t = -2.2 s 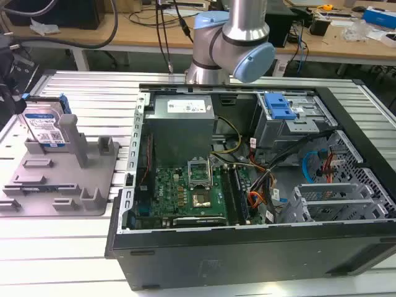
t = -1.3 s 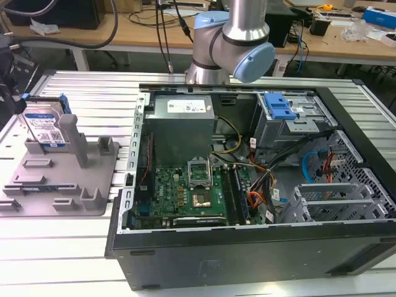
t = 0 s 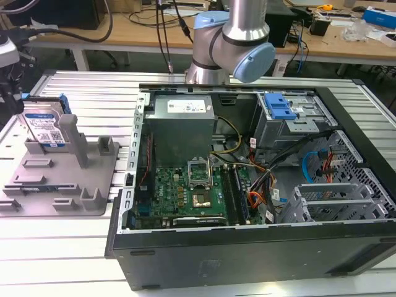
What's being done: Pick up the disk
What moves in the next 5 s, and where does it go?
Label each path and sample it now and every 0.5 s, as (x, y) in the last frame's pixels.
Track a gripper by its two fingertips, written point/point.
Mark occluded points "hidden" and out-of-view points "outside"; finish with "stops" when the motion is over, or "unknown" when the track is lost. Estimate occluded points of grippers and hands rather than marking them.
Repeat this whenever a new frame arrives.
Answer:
black two-finger gripper: (18, 113)/(1, 105) (18, 113)/(0, 108) (18, 113)/(0, 110) (18, 114)/(0, 112) (18, 114)/(0, 114) (19, 114)/(1, 116) (20, 113)/(3, 118) (22, 112)/(5, 119) (24, 108)/(8, 121) (26, 106)/(11, 122) (28, 105)/(13, 122)

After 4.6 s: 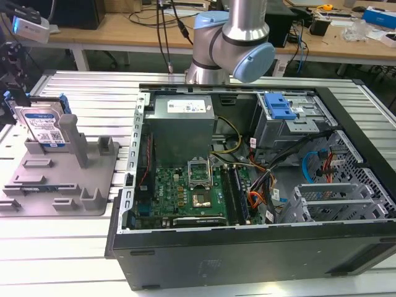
black two-finger gripper: (27, 106)/(11, 123) (28, 105)/(13, 122) (29, 103)/(14, 120) (28, 98)/(14, 114) (27, 93)/(14, 109) (27, 88)/(14, 104) (26, 84)/(14, 98) (25, 85)/(13, 100) (24, 87)/(13, 101) stops

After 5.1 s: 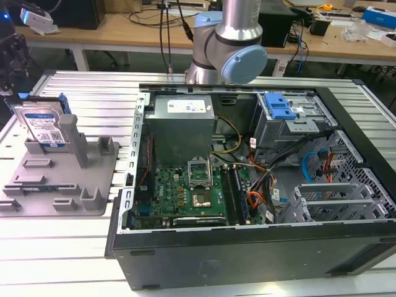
black two-finger gripper: (24, 90)/(14, 105) (25, 91)/(16, 106) (27, 94)/(17, 109) (28, 97)/(19, 112) (29, 98)/(20, 113) (30, 99)/(21, 114) (30, 100)/(22, 115) (30, 101)/(22, 115) (31, 101)/(23, 116) stops

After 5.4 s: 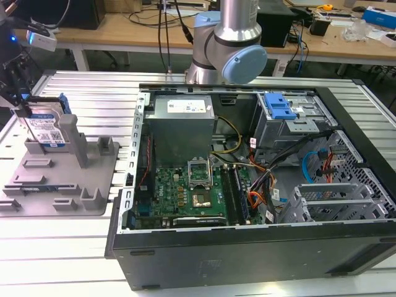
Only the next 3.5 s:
hard disk in blue caddy: (45, 123) (44, 121) (40, 113) (31, 95) (24, 78) (16, 63) (11, 53) (6, 42)
black two-finger gripper: (29, 106)/(25, 116) (28, 104)/(25, 115) (23, 95)/(19, 105) (12, 72)/(7, 83) (5, 53)/(2, 63) (0, 34)/(0, 44) (0, 21)/(0, 30) (0, 7)/(0, 17)

